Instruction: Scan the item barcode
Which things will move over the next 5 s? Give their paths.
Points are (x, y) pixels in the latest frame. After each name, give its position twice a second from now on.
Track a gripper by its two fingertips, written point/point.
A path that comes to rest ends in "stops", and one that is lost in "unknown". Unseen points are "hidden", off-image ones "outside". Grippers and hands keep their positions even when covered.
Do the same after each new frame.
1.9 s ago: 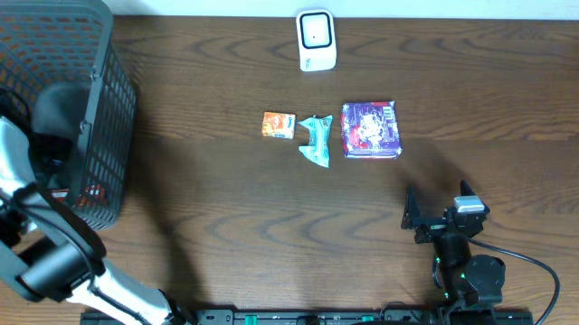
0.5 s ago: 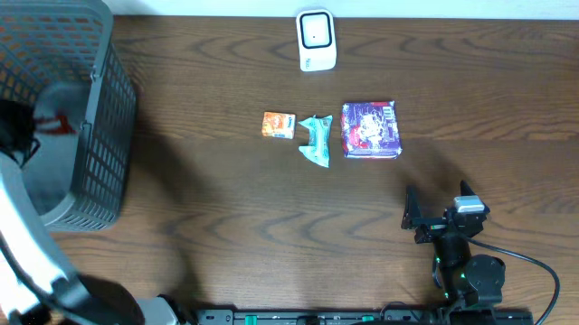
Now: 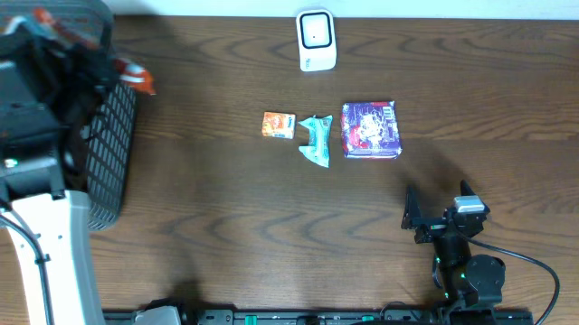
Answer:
red-orange snack bar: (94, 52) (248, 65) (313, 102) (334, 124) (337, 136) stops
left gripper: (101, 52)/(98, 60) (251, 66)/(249, 73) (314, 100)/(313, 109) (336, 121)/(333, 129) (337, 122)/(333, 130) (322, 85)/(318, 97) (209, 114)/(213, 126) (205, 119)/(209, 131) (201, 125)/(205, 135) stops
right gripper: (410, 187)/(463, 181) (410, 187)/(463, 181) (410, 187)/(463, 181) (410, 187)/(463, 181) (410, 187)/(463, 181) (410, 187)/(463, 181) (410, 187)/(463, 181) (399, 190)/(448, 181) (389, 194)/(432, 182) (409, 201)/(430, 177) (427, 181)/(477, 157)

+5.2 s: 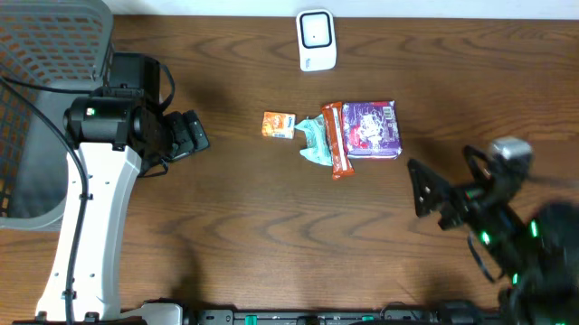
purple and pink square packet: (371, 130) (371, 130) (371, 130) (371, 130) (371, 130) (371, 130) (370, 131) (401, 128) (446, 130) (434, 127) (409, 137)
right gripper: (411, 161)/(467, 148) (381, 151)/(405, 149) (378, 131)/(386, 137) (378, 127)/(389, 131) (377, 131)/(388, 133) (380, 129)/(389, 132) (379, 136)/(386, 138) (408, 134)/(414, 137) (436, 134)/(442, 136) (412, 134)/(421, 133) (349, 116)/(364, 119)

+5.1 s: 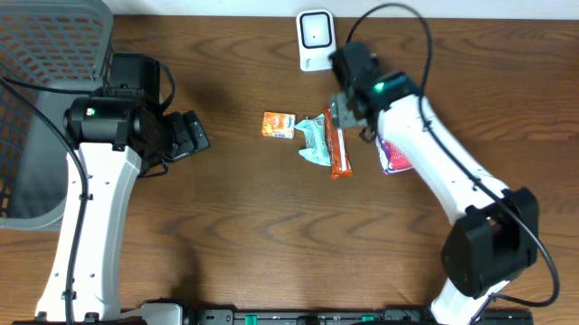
purple and pink square packet: (404, 139) (404, 139) (404, 139) (404, 139) (378, 140) (370, 125) (368, 117) (359, 120) (353, 122) (350, 122) (346, 123)
right gripper: (335, 112)/(351, 116) (421, 83)/(425, 93) (434, 116)/(452, 121) (409, 131)/(431, 143) (387, 144)/(400, 149) (384, 133)/(390, 131) (384, 127)/(388, 123) (376, 130)/(379, 125) (369, 131)/(373, 126) (367, 132)/(370, 126) (363, 132)/(367, 127)

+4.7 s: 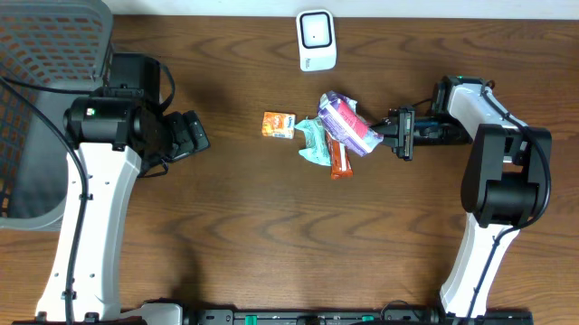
purple and pink square packet: (350, 123) (344, 124) (340, 125) (341, 125) (338, 119) (332, 110) (328, 88) (326, 45) (351, 19) (415, 21) (524, 54)
right gripper: (366, 132)/(370, 126) (361, 132)/(365, 127) (356, 131)/(361, 127) (352, 128)/(359, 128) (348, 122)/(355, 123) (342, 113)/(349, 114) (339, 90)/(345, 93) (338, 48)/(343, 52) (364, 24)/(368, 29) (429, 27)/(434, 32) (531, 61)/(536, 68)

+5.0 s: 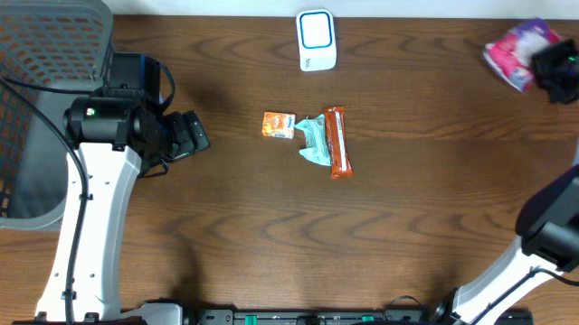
red-orange snack bar: (337, 142) (337, 142) (337, 142) (337, 142) (337, 142) (337, 142) (337, 142) (337, 142) (337, 142) (343, 142) (349, 142)
purple and pink square packet: (524, 54) (552, 76) (546, 97) stops
right gripper: (531, 61)/(536, 68) (561, 78)/(565, 85) (546, 50)/(552, 83) (429, 73)/(440, 96) (349, 117)/(356, 122) (341, 138)/(348, 139) (338, 148)/(344, 145) (337, 148)/(344, 145) (346, 132)/(352, 134) (341, 139)/(354, 137) (337, 146)/(355, 140)

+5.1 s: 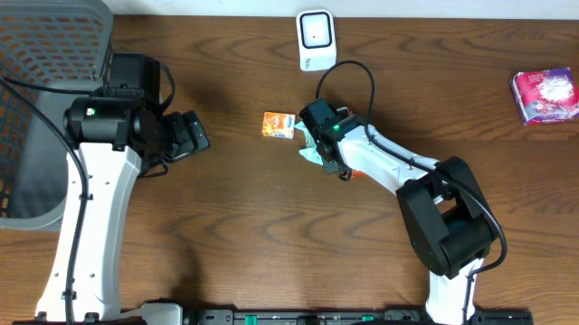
red-orange snack bar: (350, 142) (359, 144) (356, 144) (354, 144) (356, 144) (357, 144) (357, 144) (360, 143) (361, 130) (365, 132) (373, 153)
right gripper: (337, 147)/(356, 141) (344, 142)/(363, 137) (341, 146)/(360, 140) (343, 146)/(360, 140) (354, 141)/(364, 136) (358, 139)/(366, 135) (349, 145)/(364, 140) (350, 145)/(364, 141) (356, 133)/(363, 133) (363, 135)/(370, 141) (377, 152)/(387, 161)

